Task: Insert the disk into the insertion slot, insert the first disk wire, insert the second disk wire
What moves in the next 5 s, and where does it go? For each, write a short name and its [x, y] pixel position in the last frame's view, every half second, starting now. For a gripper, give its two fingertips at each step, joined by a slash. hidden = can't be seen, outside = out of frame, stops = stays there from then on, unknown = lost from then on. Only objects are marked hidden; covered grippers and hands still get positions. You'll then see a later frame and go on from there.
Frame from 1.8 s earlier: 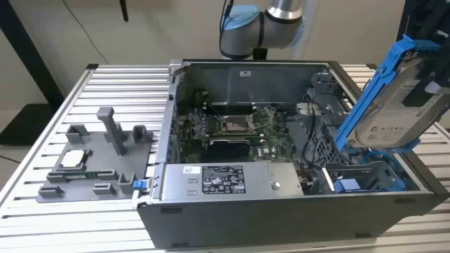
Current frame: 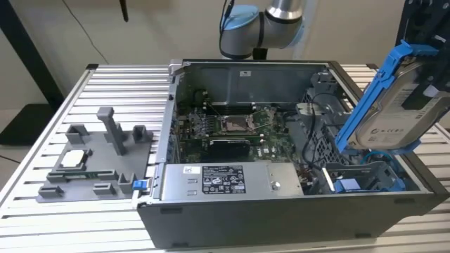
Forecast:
hard disk in blue caddy: [398, 103] [395, 107] [392, 111] [389, 115] [386, 119] [384, 123] [383, 126] [382, 130] [381, 133] [380, 136] [378, 138]
robot gripper: [412, 108]/[407, 100] [409, 112]/[404, 104] [405, 116]/[401, 108] [402, 119]/[398, 112] [399, 123]/[394, 116] [397, 127]/[392, 120] [395, 130]/[391, 123] [394, 133]/[390, 126] [393, 136]/[389, 129] [391, 139]/[387, 132] [390, 142]/[386, 135]

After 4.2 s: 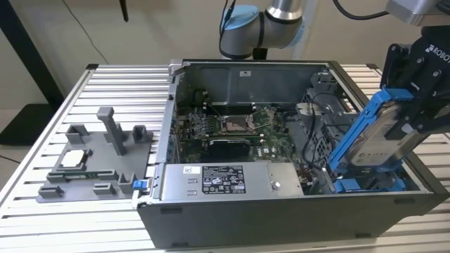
hard disk in blue caddy: [380, 134] [379, 137] [378, 139] [377, 142] [375, 144] [374, 147] [372, 150] [370, 153] [369, 153] [361, 170] [352, 187]
robot gripper: [392, 138]/[388, 131] [391, 140]/[387, 133] [389, 143]/[385, 136] [388, 146]/[383, 139] [386, 148]/[382, 141] [384, 151]/[379, 144] [381, 155]/[377, 148] [379, 158]/[375, 151] [378, 159]/[374, 152] [379, 161]/[370, 147] [380, 162]/[366, 141]

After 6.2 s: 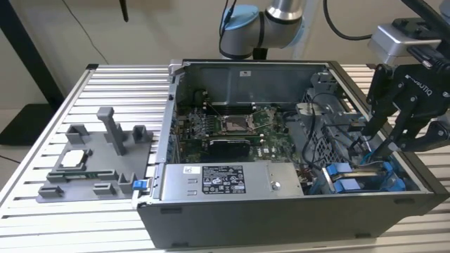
robot gripper: [380, 156]/[368, 136] [377, 150]/[365, 130] [375, 145]/[362, 125] [372, 141]/[360, 123] [369, 139]/[358, 124] [366, 138]/[356, 124] [363, 137]/[354, 125] [361, 136]/[354, 126] [361, 136]/[354, 126] [357, 134]/[354, 130] [356, 134]/[354, 130]

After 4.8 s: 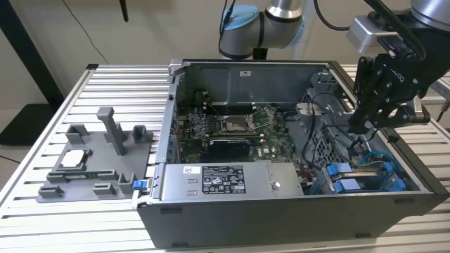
black disk cable: [337, 126] [337, 126] [337, 126] [337, 126] [337, 126] [340, 127] [342, 128] [343, 128] [345, 129] stops
robot gripper: [356, 134]/[354, 130] [356, 133]/[354, 130] [356, 133]/[354, 129] [356, 134]/[354, 130] [356, 134]/[354, 131] [359, 137]/[357, 134] [363, 140]/[361, 136] [365, 143]/[363, 139] [368, 145]/[366, 142] [370, 148]/[368, 144] [371, 149]/[369, 145]

